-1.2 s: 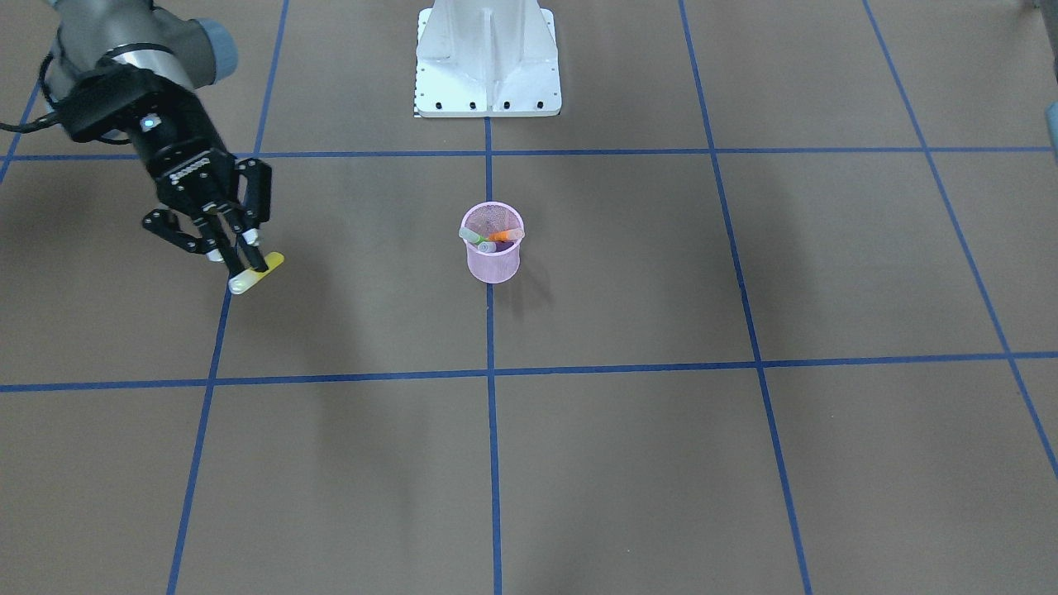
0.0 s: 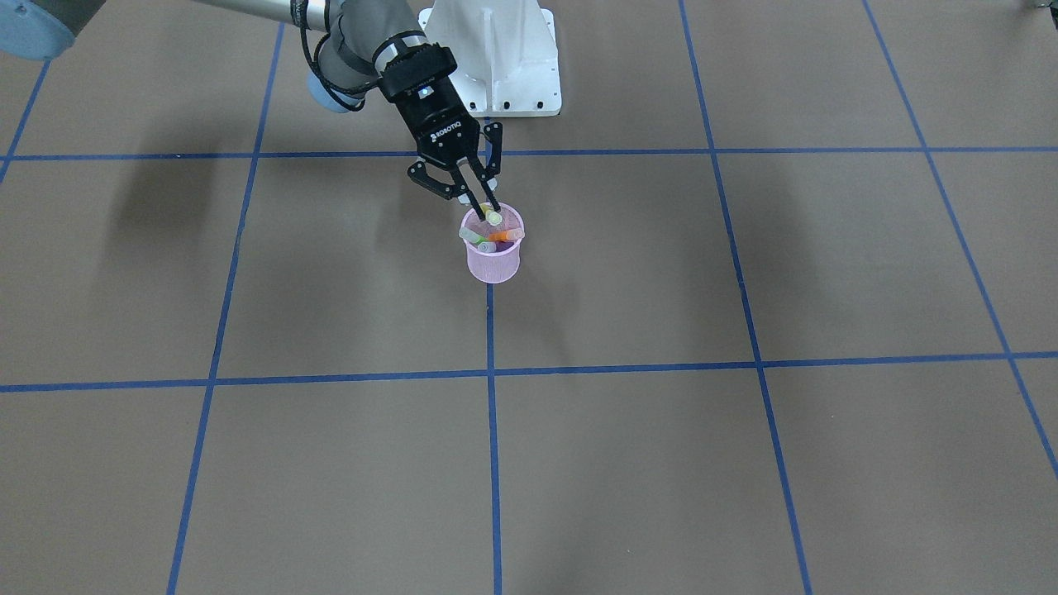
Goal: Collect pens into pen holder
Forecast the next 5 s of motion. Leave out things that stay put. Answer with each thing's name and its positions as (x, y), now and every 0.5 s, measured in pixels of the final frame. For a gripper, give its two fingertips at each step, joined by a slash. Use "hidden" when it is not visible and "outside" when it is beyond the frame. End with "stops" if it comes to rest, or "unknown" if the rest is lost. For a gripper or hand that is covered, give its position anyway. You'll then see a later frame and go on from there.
robot's right gripper: (497, 215)/(486, 221) (499, 221)/(488, 227) (504, 211)/(489, 219) (534, 192)/(482, 220) (510, 255)/(443, 291) (375, 353)/(296, 382) (154, 406)/(63, 423) outside outside outside outside

